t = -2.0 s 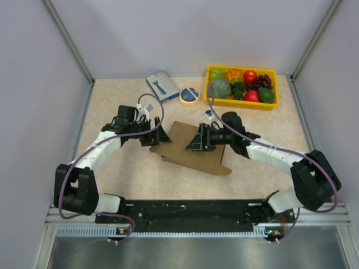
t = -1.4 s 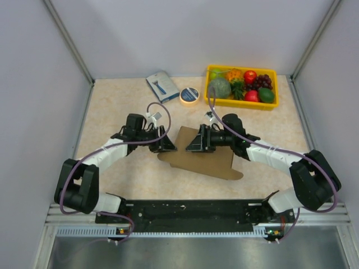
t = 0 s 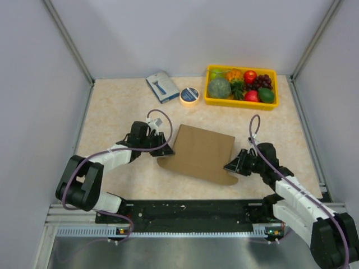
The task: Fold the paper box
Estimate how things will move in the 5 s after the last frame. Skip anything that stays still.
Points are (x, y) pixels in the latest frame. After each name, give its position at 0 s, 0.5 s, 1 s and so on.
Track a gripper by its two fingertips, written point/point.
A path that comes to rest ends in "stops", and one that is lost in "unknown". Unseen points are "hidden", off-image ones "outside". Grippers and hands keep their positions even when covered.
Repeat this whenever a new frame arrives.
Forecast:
brown cardboard box: (201, 154) (196, 152) (194, 152) (193, 151) (191, 150) (193, 149) (194, 149) stops
robot's left gripper: (172, 153)/(174, 153) (165, 155)/(171, 154) (137, 146)/(152, 142) (133, 160)/(147, 151) (124, 150)/(140, 144) (135, 146)/(146, 144) (159, 154)/(169, 152) (163, 155)/(170, 153) (160, 156)/(172, 153) (158, 155)/(170, 151) (161, 156)/(172, 150)
robot's right gripper: (225, 167)/(226, 168) (217, 157)/(222, 159) (192, 165)/(206, 151) (201, 173)/(203, 165) (199, 159)/(199, 159) (200, 165)/(200, 165) (200, 181)/(203, 168) (218, 146)/(235, 144) (216, 158)/(223, 160) (221, 155)/(223, 156) (225, 153)/(227, 155)

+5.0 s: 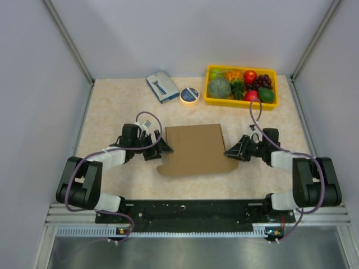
brown cardboard box: (196, 150) (196, 150) (194, 148) (190, 146) (192, 148) (194, 150) (199, 150) (204, 149) (204, 147) stops
robot's left gripper: (161, 156)/(172, 150) (171, 157)/(179, 151) (171, 155)/(176, 149) (166, 155)/(170, 146) (165, 158)/(168, 147) (154, 157)/(162, 146) (132, 142)/(146, 145) (150, 135)/(161, 147) (163, 131)/(168, 138) (169, 134)/(169, 134) (168, 136)/(168, 136)
robot's right gripper: (225, 153)/(227, 155) (225, 153)/(227, 155) (208, 141)/(222, 136) (187, 178)/(191, 157) (186, 168)/(188, 149) (191, 163)/(191, 153) (199, 156)/(201, 145) (198, 156)/(199, 144) (197, 154)/(199, 143) (195, 156)/(202, 137) (241, 125)/(259, 120)

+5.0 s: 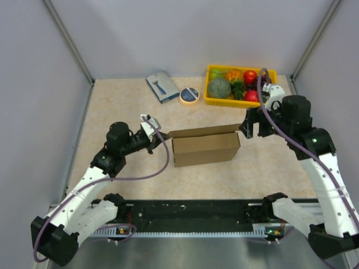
robot's left gripper: (168, 136)/(168, 136) (169, 136)/(169, 136) (170, 136)/(170, 136) (171, 135)/(171, 135) (171, 133)/(171, 133) (175, 131)/(175, 131) (176, 133)/(176, 133) (176, 135)/(176, 135) (176, 137)/(176, 137) (175, 139)/(175, 139) (175, 140)/(175, 140)
robot's right gripper: (240, 126)/(258, 121) (239, 125)/(246, 122) (241, 126)/(241, 126) (240, 126)/(240, 126) (240, 127)/(240, 127) (242, 128)/(242, 128) stops

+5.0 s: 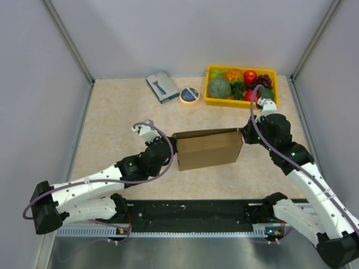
brown cardboard box: (208, 149) (206, 151) (207, 151) (208, 151) (209, 152) (210, 153) (210, 155) (210, 155) stops
robot's left gripper: (175, 140)/(175, 140) (173, 146)/(173, 146) (176, 143)/(176, 143) (177, 144)/(177, 144) (177, 144)/(177, 144) (172, 151)/(179, 150) (160, 162)/(175, 171) (171, 151)/(184, 164) (182, 147)/(191, 162) (183, 147)/(191, 161) (177, 146)/(187, 157)
robot's right gripper: (241, 130)/(241, 130) (238, 132)/(238, 132) (241, 133)/(241, 133) (240, 140)/(245, 140) (225, 115)/(234, 119) (186, 129)/(188, 131) (186, 128)/(188, 131) (185, 130)/(187, 132) (183, 133)/(185, 134) (181, 135)/(187, 137) (186, 127)/(191, 127)

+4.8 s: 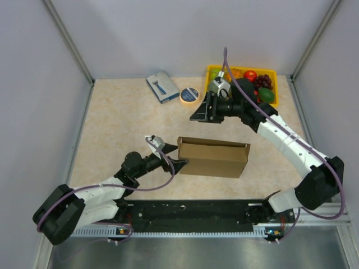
brown cardboard box: (213, 157) (213, 154) (213, 149) (213, 150) (212, 150) (213, 147) stops
robot's left gripper: (178, 147)/(188, 159) (179, 148)/(188, 157) (172, 150)/(183, 159) (191, 179)/(193, 180) (205, 161)/(207, 163) (199, 155)/(203, 157) (170, 138)/(185, 145) (176, 120)/(183, 123) (179, 121)/(183, 124) (182, 122)/(182, 122) (183, 125)/(183, 125)
robot's right gripper: (190, 119)/(197, 121) (185, 138)/(187, 138) (202, 106)/(209, 108) (214, 124)/(214, 124) (208, 129)/(208, 129) (204, 131)/(207, 129) (238, 112)/(253, 115) (246, 133)/(256, 135) (241, 149)/(247, 150) (246, 146)/(249, 147) (245, 148)/(245, 148)

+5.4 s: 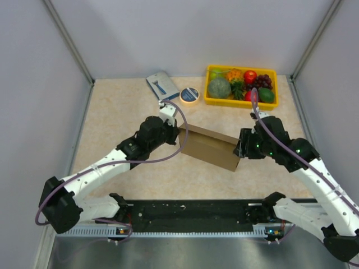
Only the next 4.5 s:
brown cardboard box: (210, 147) (211, 149) (212, 150) (211, 153) (211, 155) stops
robot's left gripper: (179, 130)/(179, 130) (180, 131)/(180, 131) (173, 137)/(188, 144) (175, 116)/(183, 117) (175, 138)/(183, 138) (179, 142)/(183, 142) (177, 142)/(184, 141) (176, 132)/(181, 133) (177, 139)/(183, 140) (179, 141)/(184, 142)
robot's right gripper: (234, 151)/(244, 151) (223, 133)/(224, 133) (222, 139)/(222, 140) (221, 141)/(222, 141) (221, 141)/(222, 141) (221, 142)/(222, 142) (227, 136)/(230, 137) (241, 146)/(247, 148) (242, 154)/(245, 156) (242, 156)/(246, 157)

